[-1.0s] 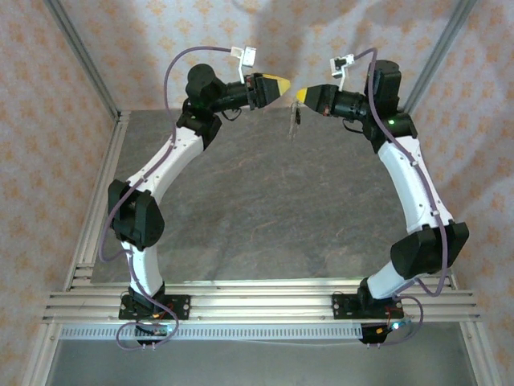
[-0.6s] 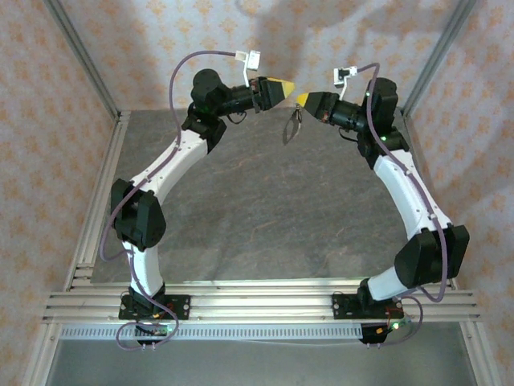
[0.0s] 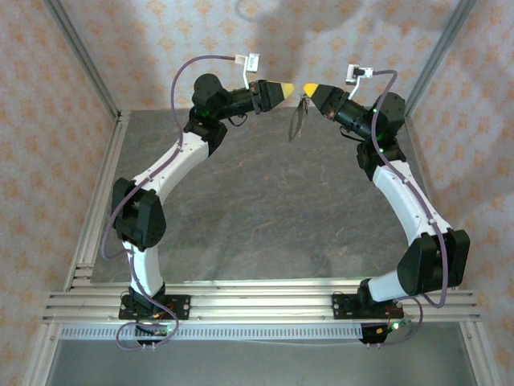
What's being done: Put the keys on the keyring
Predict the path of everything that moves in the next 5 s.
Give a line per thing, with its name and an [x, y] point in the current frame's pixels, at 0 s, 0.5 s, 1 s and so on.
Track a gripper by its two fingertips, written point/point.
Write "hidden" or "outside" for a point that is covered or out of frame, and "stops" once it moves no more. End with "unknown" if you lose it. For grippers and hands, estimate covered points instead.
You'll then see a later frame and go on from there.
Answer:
metal keyring plate: [298, 120] [295, 127] [297, 123] [301, 124] [304, 124] [306, 124] [304, 122] [303, 121] [305, 125] [307, 129] [307, 130]
black-headed key: [305, 107] [308, 110] [304, 109] [306, 109] [307, 109] [308, 109] [308, 109] [309, 109] [314, 109] [318, 109] [320, 109]
robot's left gripper: [291, 85]/[292, 86] [302, 90]/[303, 91] [303, 90]/[303, 91] [307, 93]/[307, 93] [306, 92]/[306, 92] [306, 92]/[306, 92] [306, 92]/[306, 92] [308, 92]/[308, 92] [308, 93]/[308, 93] [308, 99]/[308, 99] [308, 103]/[308, 103]
robot's right gripper: [306, 87]/[306, 87] [306, 87]/[306, 87] [307, 88]/[307, 88] [317, 83]/[320, 87] [327, 107]/[333, 111] [311, 128]/[321, 130] [305, 120]/[317, 119] [305, 115]/[315, 114] [310, 114]/[310, 114] [315, 117]/[315, 117] [315, 116]/[315, 116]

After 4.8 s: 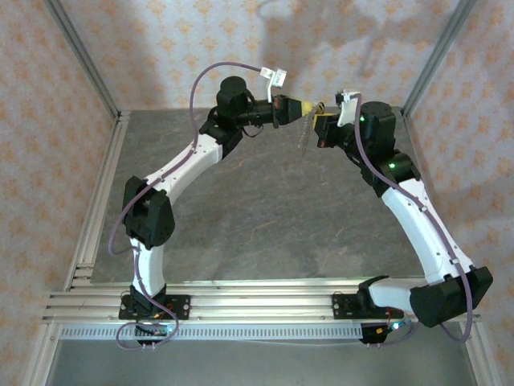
metal keyring plate: [308, 131] [305, 129] [310, 133] [306, 131] [297, 140] [286, 149] [266, 162] [247, 174] [245, 178] [248, 180] [249, 181]
black-headed key: [320, 109] [319, 108] [323, 111] [317, 106] [302, 116] [290, 125] hidden hidden hidden [238, 207] [238, 207]
robot's left gripper: [309, 104]/[309, 104] [308, 103]/[308, 103] [309, 105]/[309, 105] [309, 104]/[309, 104] [284, 95]/[290, 96] [266, 95]/[274, 96] [255, 106]/[264, 106] [239, 116]/[248, 116] [230, 122]/[243, 121] [160, 146]/[191, 140] [141, 192]/[170, 184]
robot's right gripper: [317, 117]/[317, 117] [316, 116]/[316, 116] [320, 119]/[320, 119] [313, 115]/[313, 115] [308, 124]/[308, 124] [285, 135]/[285, 135] [266, 179]/[266, 179] [245, 194]/[245, 194] [238, 209]/[255, 206] [310, 153]/[338, 159] [368, 175]/[396, 188]

